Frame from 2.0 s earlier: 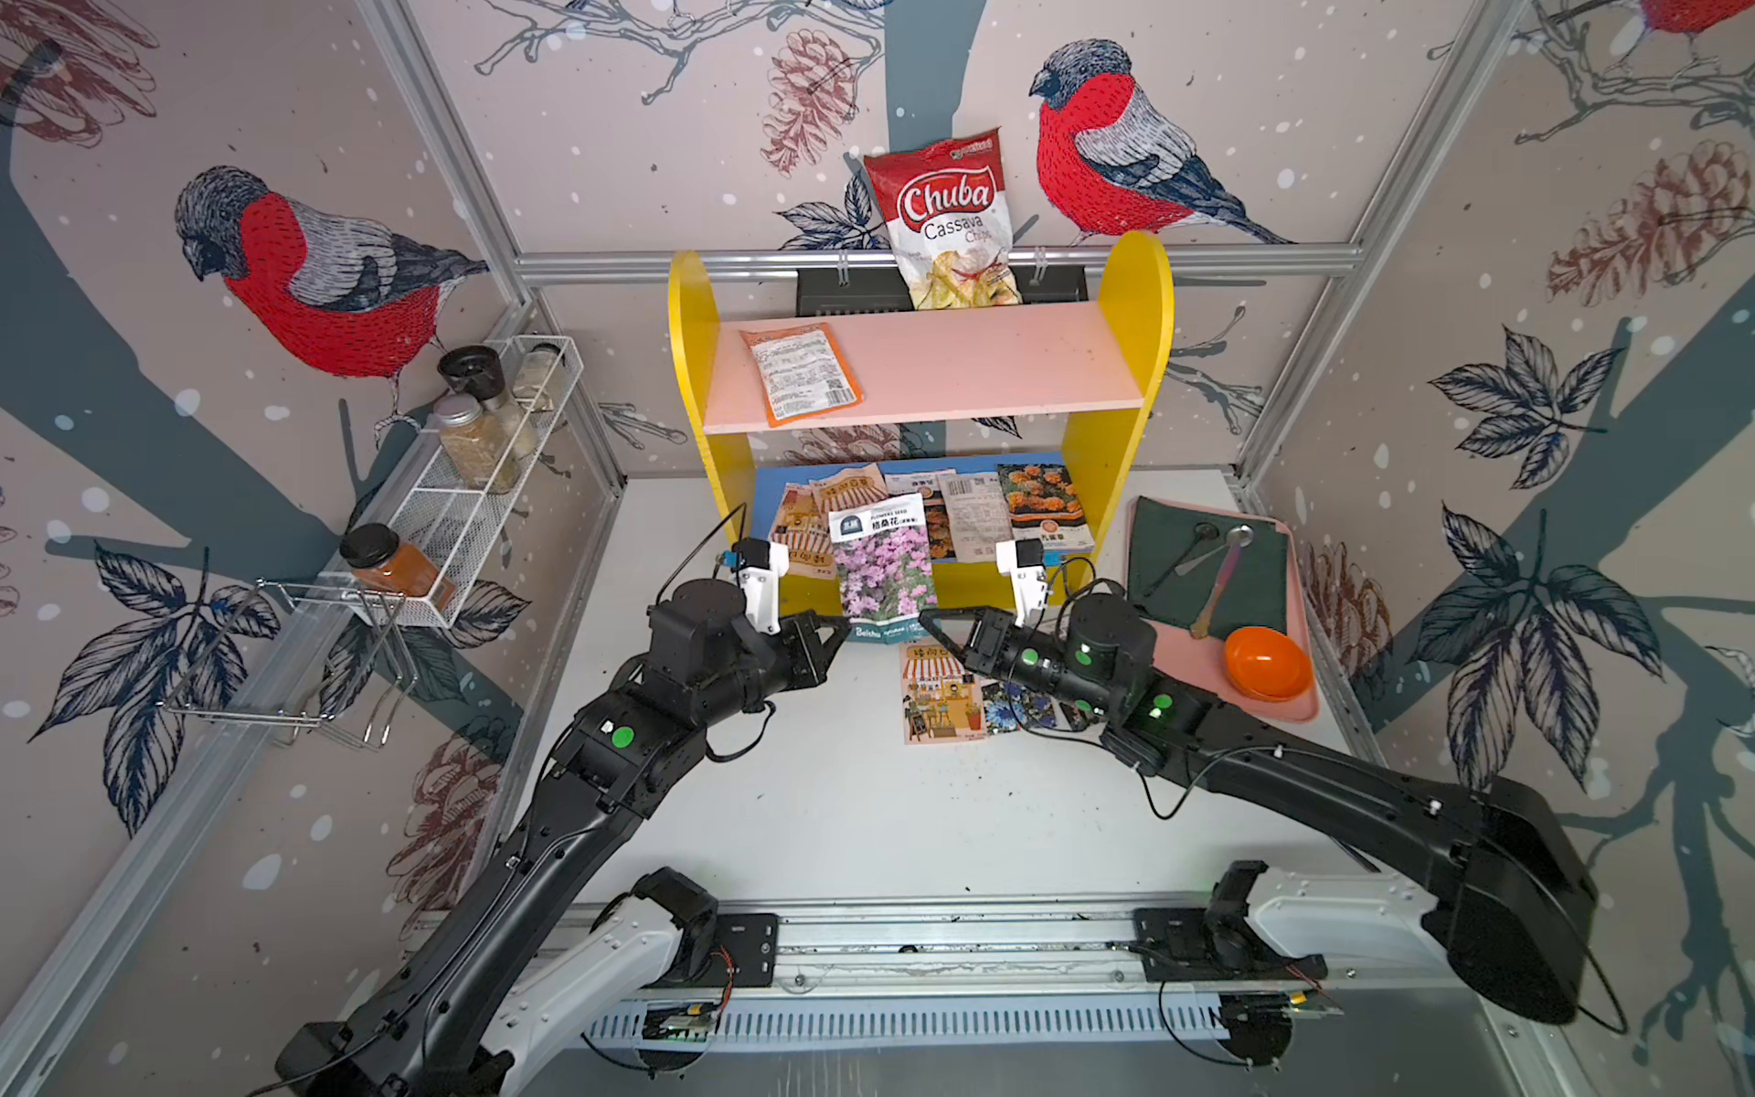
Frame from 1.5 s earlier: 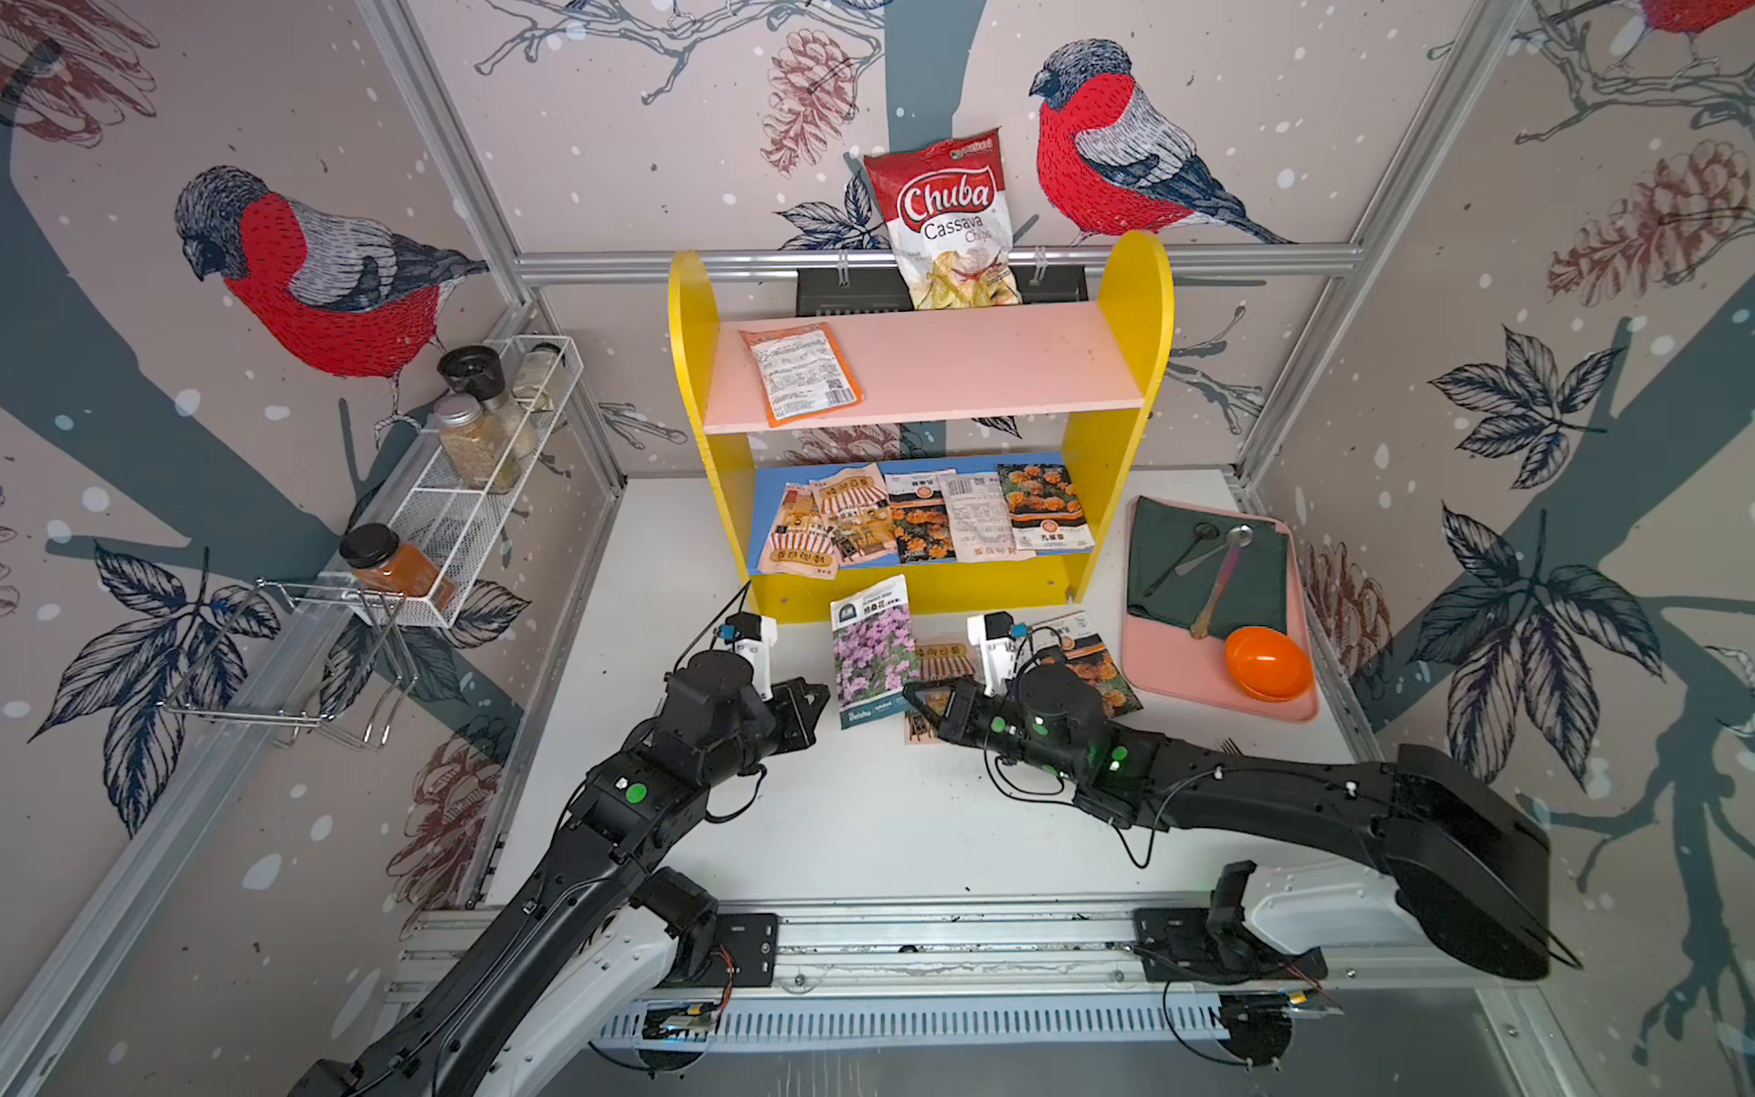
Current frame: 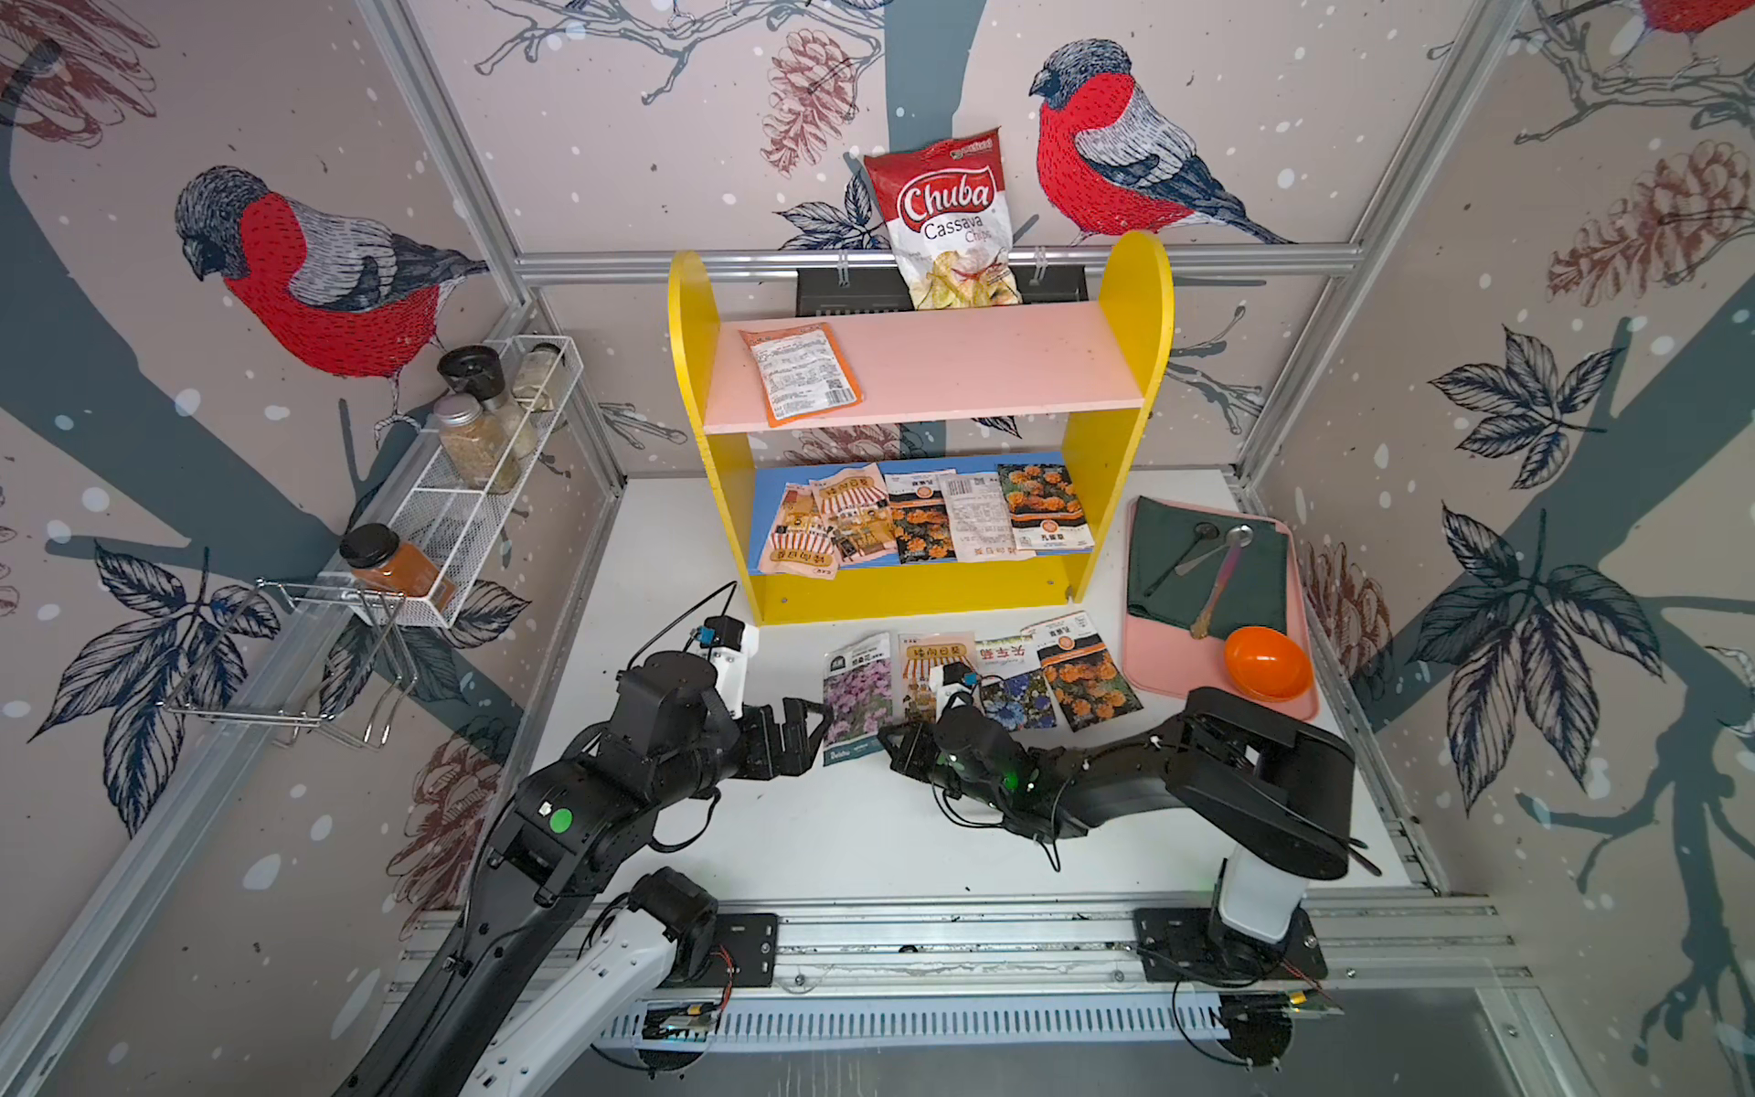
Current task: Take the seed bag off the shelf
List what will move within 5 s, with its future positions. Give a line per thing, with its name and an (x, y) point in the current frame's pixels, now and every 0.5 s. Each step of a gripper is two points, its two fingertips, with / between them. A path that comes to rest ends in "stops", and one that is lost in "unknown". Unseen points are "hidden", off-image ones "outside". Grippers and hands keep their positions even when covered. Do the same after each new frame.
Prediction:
robot's left gripper: (766, 714)/(832, 714) (766, 715)/(832, 716) (767, 715)/(833, 715) (773, 658)/(839, 654) (766, 527)/(831, 505) (763, 441)/(807, 408) (778, 436)/(811, 406) (777, 430)/(808, 401) (779, 431)/(800, 412) stops
robot's right gripper: (880, 733)/(883, 734) (881, 744)/(897, 750) (881, 721)/(916, 730) (904, 678)/(966, 676) (958, 546)/(1028, 535) (946, 491)/(1017, 462) (966, 495)/(1037, 467) (988, 499)/(1057, 472) stops

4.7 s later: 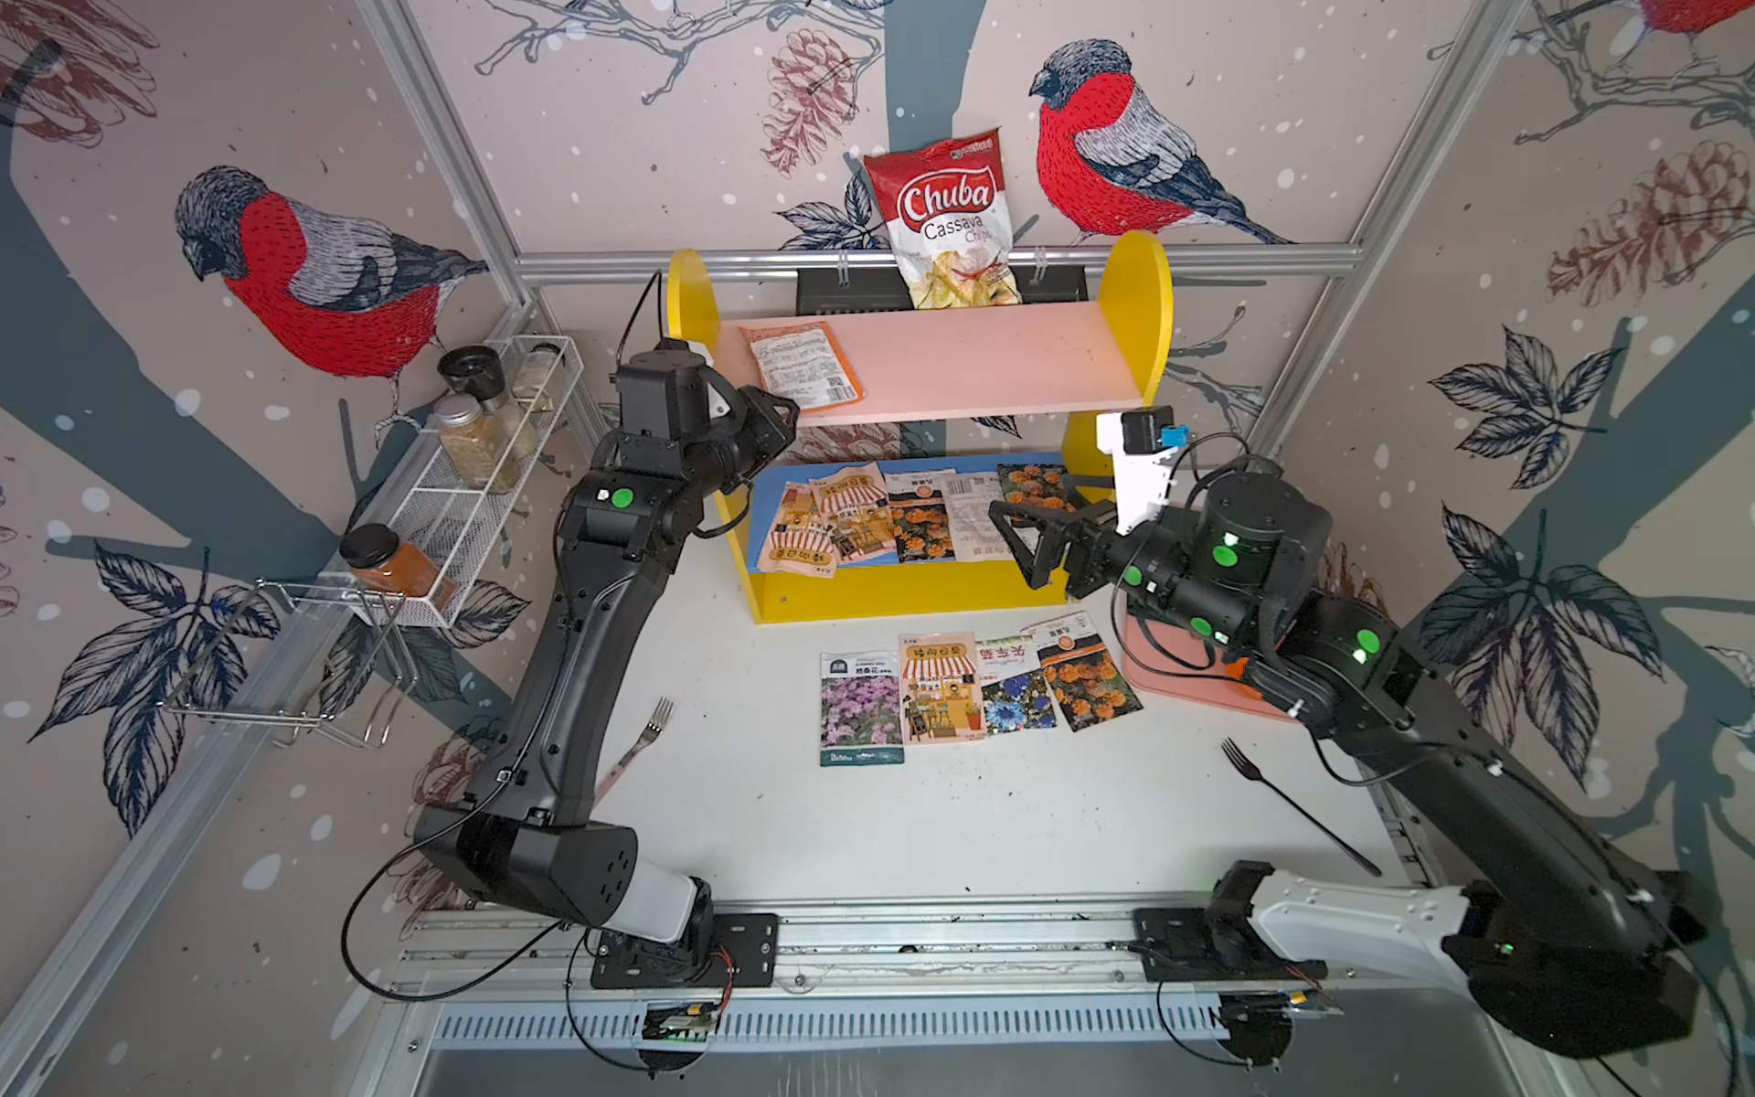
orange seed bag with white label: (801, 367) (801, 362) (801, 359) (798, 365) (796, 371) (795, 373) (796, 371) (802, 351) (806, 349) (817, 377) (831, 487)
robot's left gripper: (775, 423)/(794, 405) (774, 413)/(783, 404) (775, 411)/(776, 409) (778, 431)/(779, 429) (771, 427)/(782, 417) (768, 427)/(785, 410) (781, 419)/(797, 402) (794, 415)/(798, 411) (797, 412)/(799, 411) (802, 434)/(804, 432) (804, 545)/(805, 545)
robot's right gripper: (994, 507)/(1060, 482) (995, 508)/(1061, 482) (989, 512)/(1054, 485) (961, 490)/(1016, 470) (961, 487)/(1013, 468) (967, 489)/(1018, 471) (973, 487)/(1024, 470) (978, 488)/(1028, 471) (975, 495)/(1026, 477) (983, 503)/(1031, 480) (1010, 543)/(1057, 508)

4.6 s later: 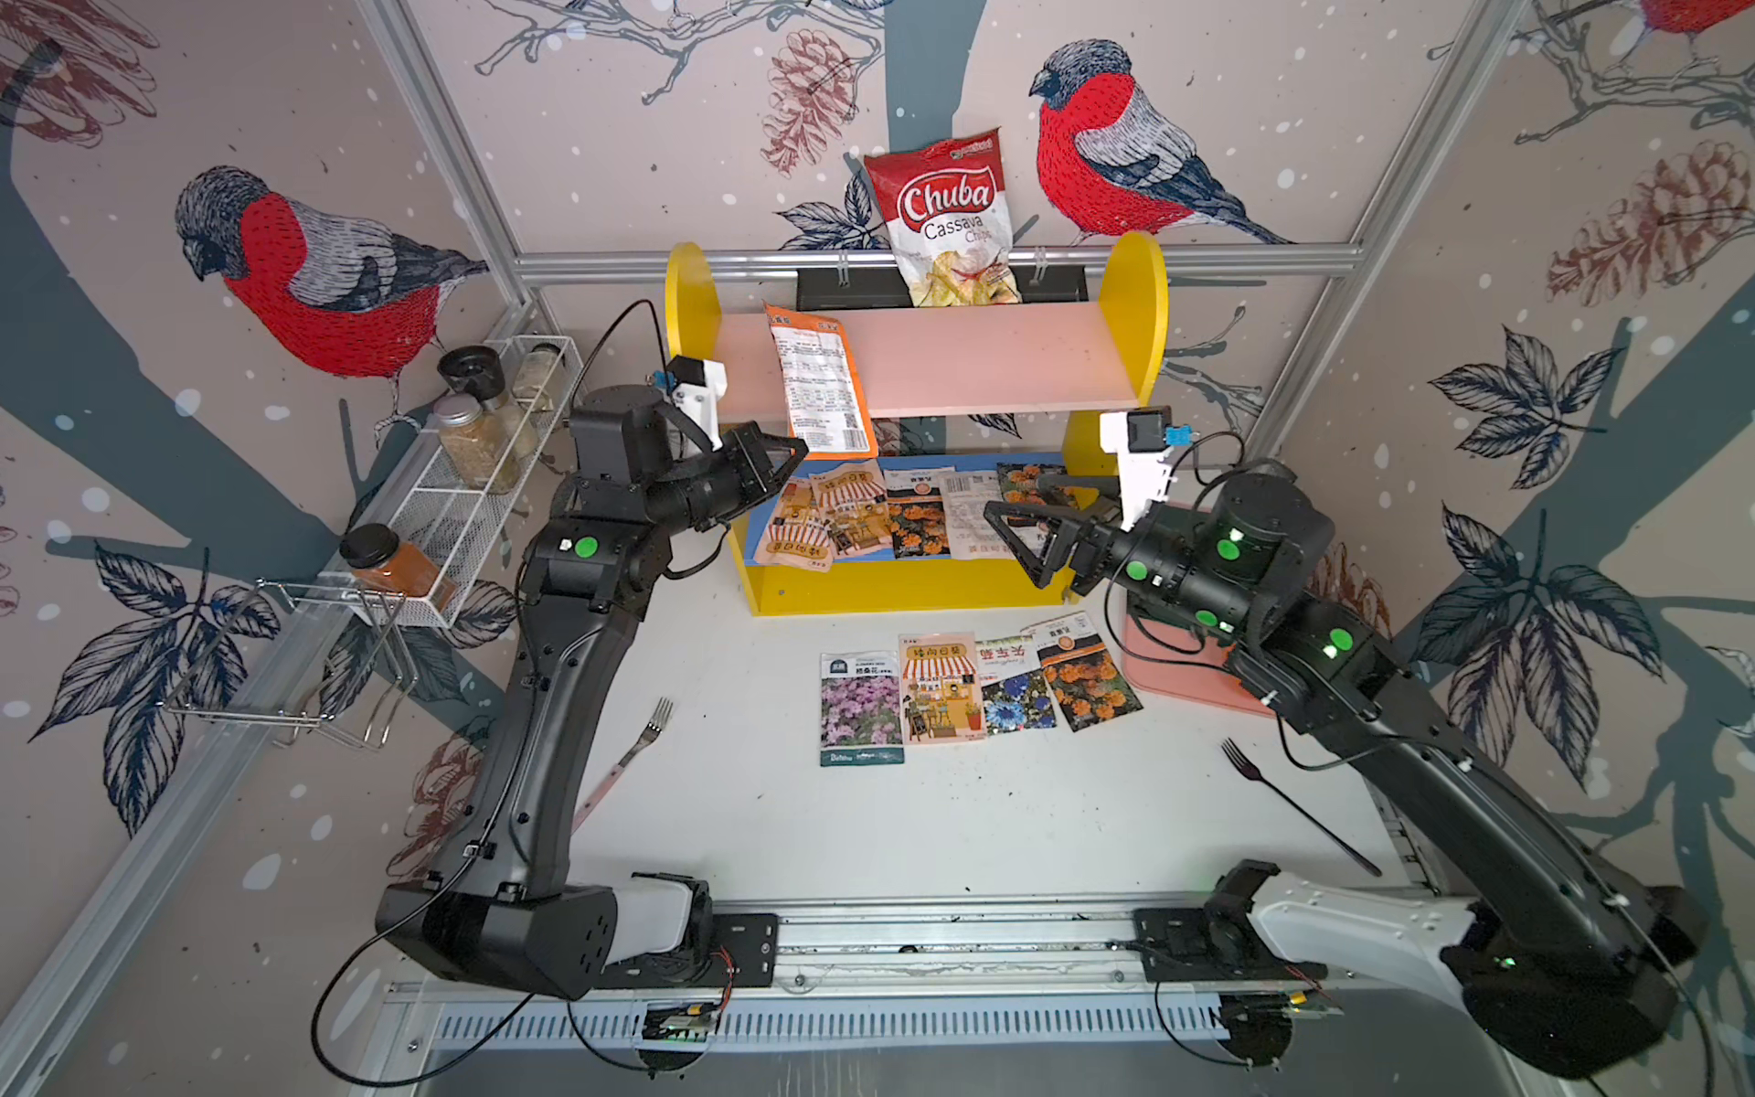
orange seed bag with white label: (820, 384) (834, 513) (798, 628) (790, 686) (796, 683) (805, 665) (786, 672) stops
robot's left gripper: (803, 448)/(804, 447) (802, 575)/(803, 574) (792, 674)/(794, 673) (780, 723)/(782, 722) (784, 715)/(787, 715) (795, 697)/(797, 697) (766, 719)/(768, 718) (754, 721)/(757, 720) (713, 709)/(775, 691) (789, 700)/(854, 688) (855, 725)/(913, 710)
robot's right gripper: (989, 509)/(1036, 482) (1011, 551)/(1057, 515) (1004, 576)/(1051, 541) (1002, 607)/(1045, 566) (999, 643)/(1039, 595) (1001, 656)/(1042, 608) (1008, 662)/(1049, 613) (1012, 667)/(1055, 618) (1014, 667)/(1057, 618) (1017, 655)/(1064, 610) (1022, 647)/(1072, 604)

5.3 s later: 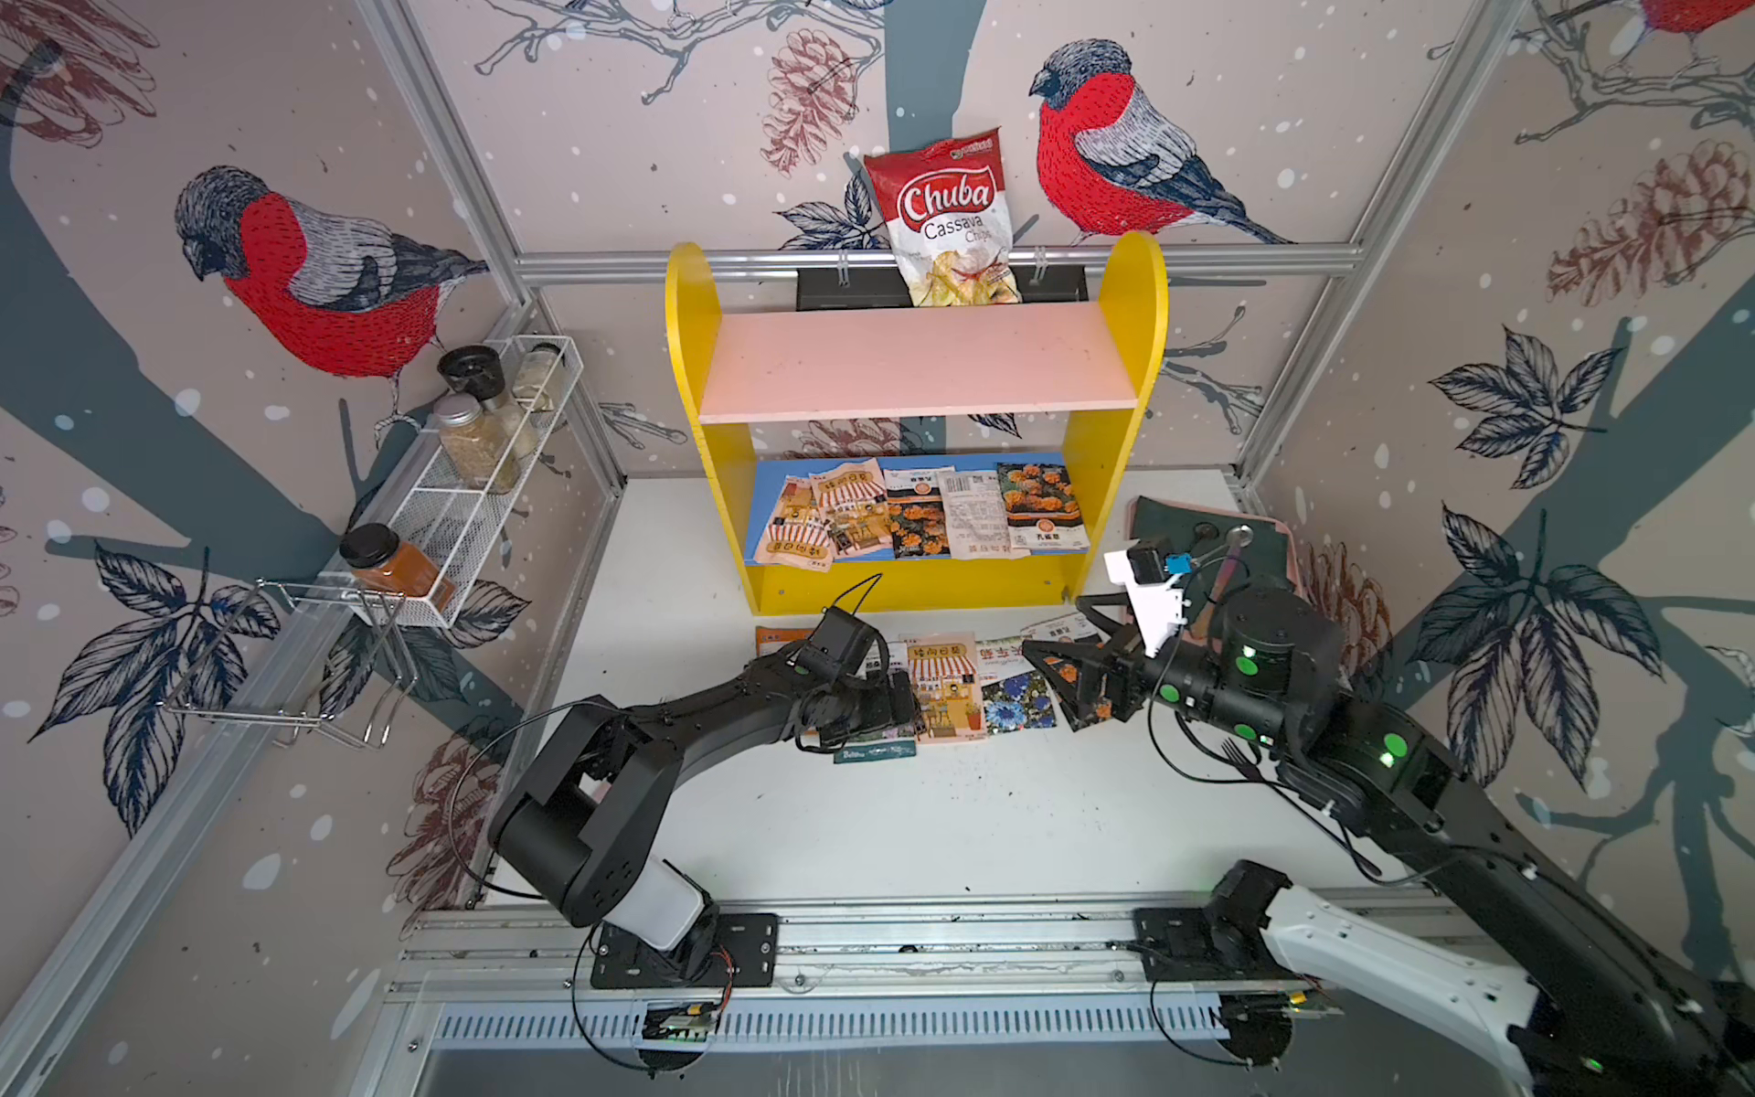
robot's left gripper: (862, 727)/(919, 710) (857, 699)/(914, 683) (863, 672)/(921, 656) (852, 631)/(910, 617) (768, 612)/(831, 596) (763, 620)/(800, 591) (777, 605)/(792, 582) (781, 585)/(791, 565) (788, 570)/(795, 551) (792, 558)/(796, 545) (792, 553)/(793, 551)
robot's right gripper: (1025, 647)/(1076, 604) (1028, 648)/(1080, 606) (1026, 647)/(1078, 608) (1062, 598)/(1122, 589) (1046, 581)/(1098, 586) (1016, 572)/(1062, 574) stops

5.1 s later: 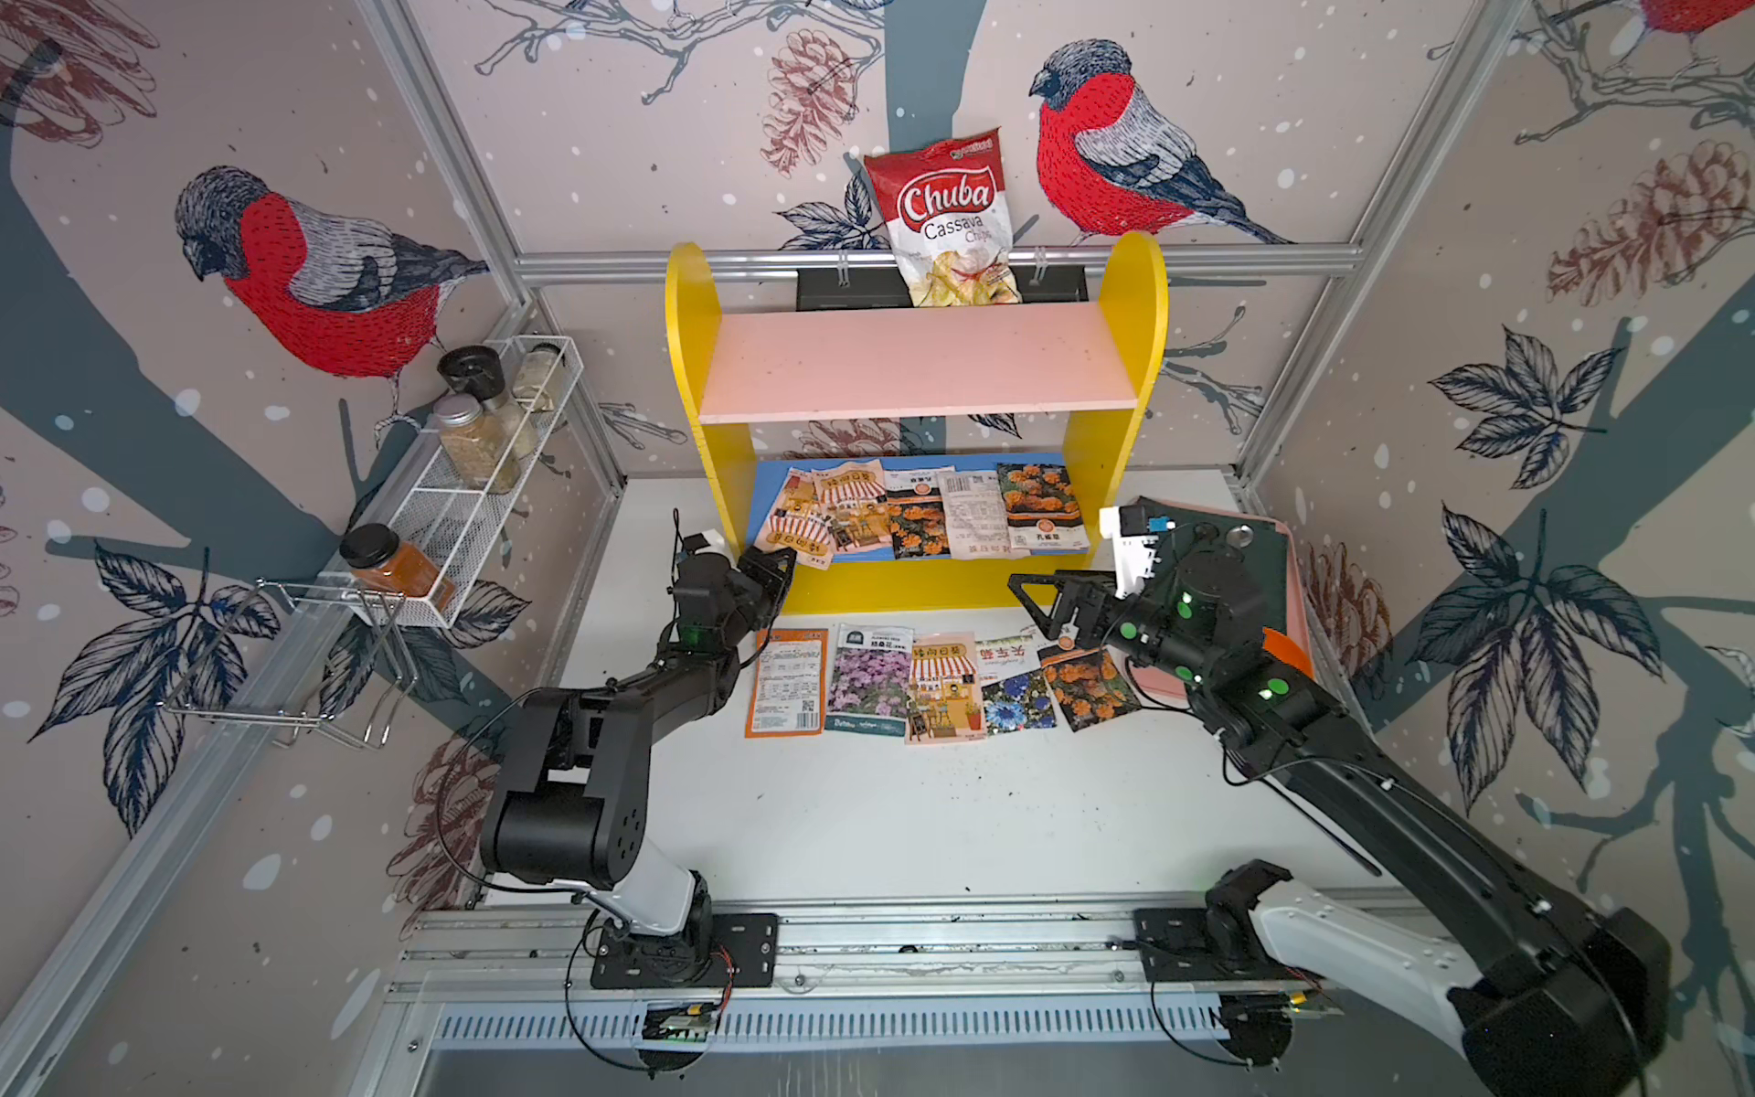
seed bag with striped awning picture: (803, 518) (793, 529) (782, 538) (779, 543) (778, 545) (776, 548) (776, 558) (774, 571) (771, 587) (775, 620) (778, 671)
robot's left gripper: (792, 553)/(793, 552) (784, 566)/(784, 564) (774, 569)/(775, 568) (772, 573)/(772, 571) (772, 577)/(773, 575) (772, 580)/(772, 579) (769, 587)/(769, 585) (767, 607)/(768, 605) (762, 624)/(763, 623) (765, 664)/(766, 662) (766, 714)/(766, 713)
robot's right gripper: (1012, 580)/(1054, 576) (999, 602)/(1042, 587) (994, 605)/(1038, 589) (921, 594)/(965, 579) (826, 556)/(872, 548) (794, 567)/(839, 561) (790, 558)/(835, 554) (789, 548)/(834, 544) (812, 564)/(858, 545) (897, 599)/(942, 564) (955, 654)/(1000, 612)

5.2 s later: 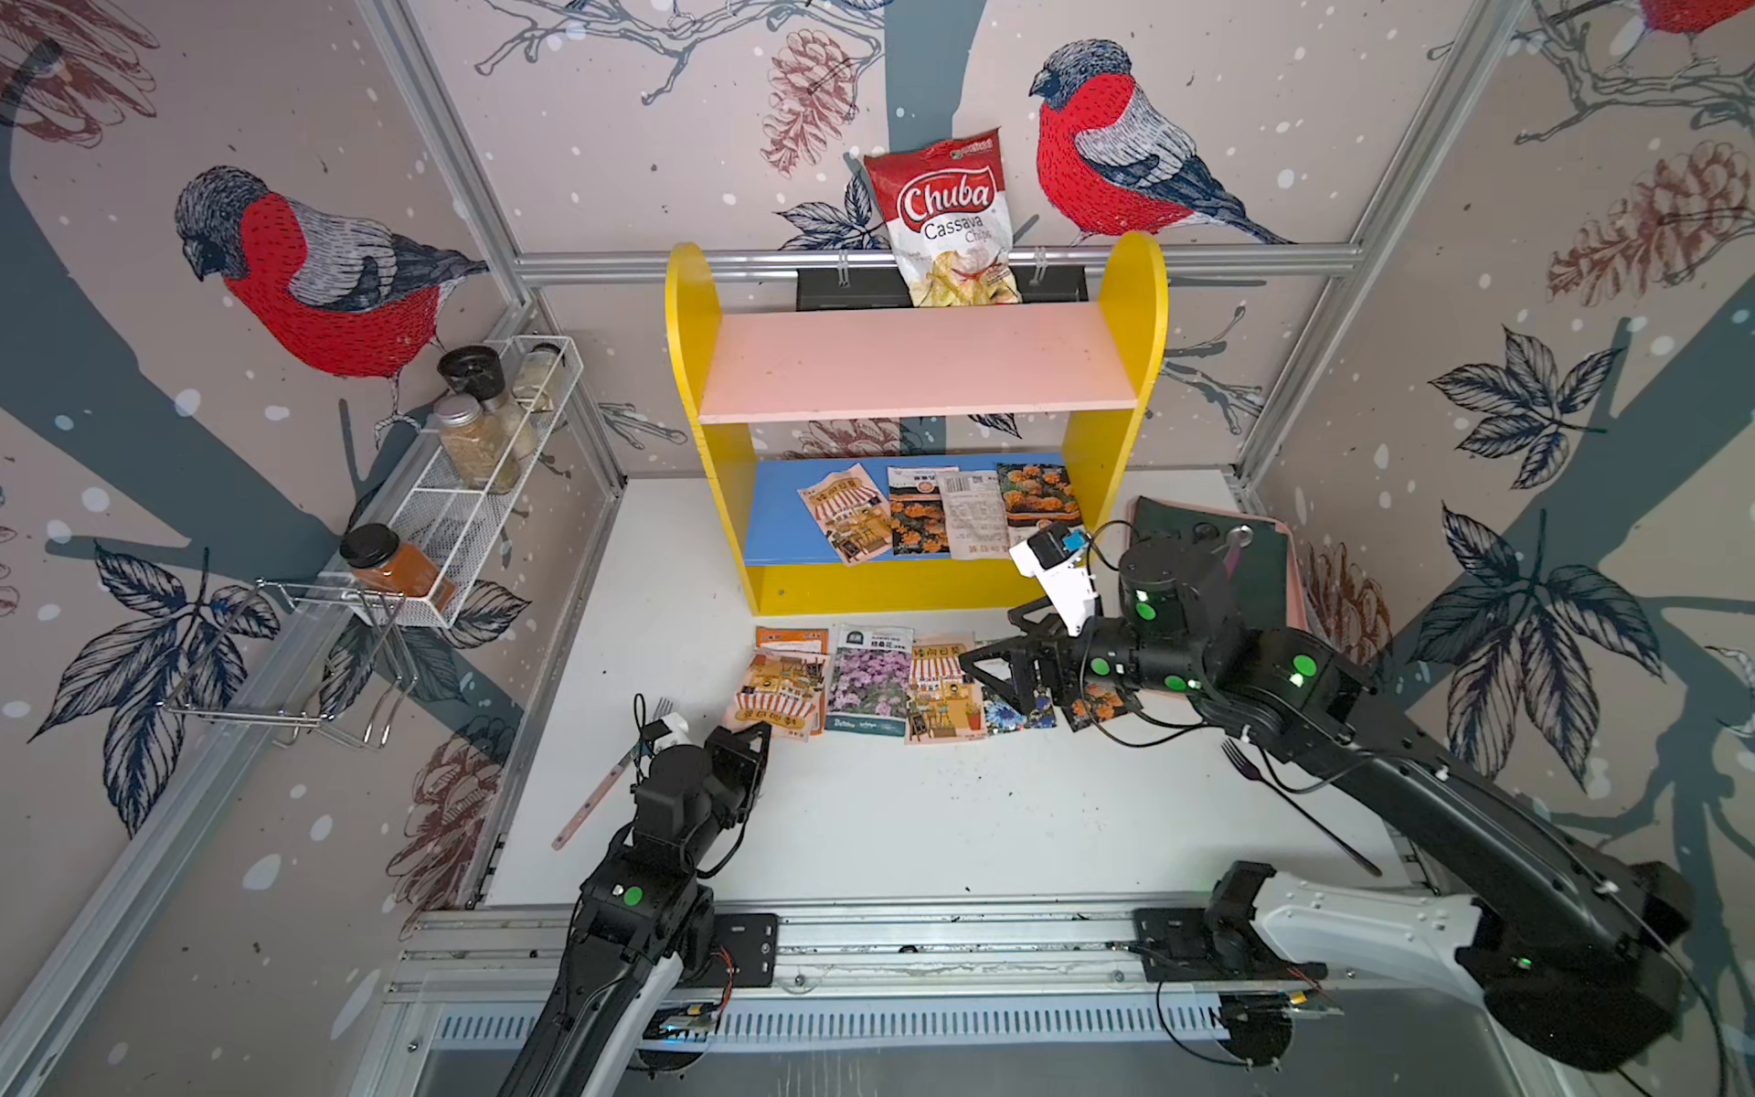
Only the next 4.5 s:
seed bag with striped awning picture: (779, 691) (780, 710) (780, 726) (777, 732) stops
robot's left gripper: (766, 728)/(767, 726) (767, 746)/(767, 744) (763, 767)/(764, 765) (762, 774)/(763, 772) (763, 788)/(767, 775) (761, 826)/(775, 789) (757, 823)/(777, 778) (765, 716)/(802, 679) (777, 632)/(816, 604) (809, 596)/(834, 566)
robot's right gripper: (962, 662)/(1008, 619) (962, 669)/(1010, 627) (962, 673)/(1010, 632) (961, 674)/(1009, 633) (963, 679)/(1010, 638) (964, 682)/(1011, 640) (962, 683)/(1008, 640) (962, 666)/(1009, 626) (980, 650)/(1026, 617) (992, 624)/(1039, 599)

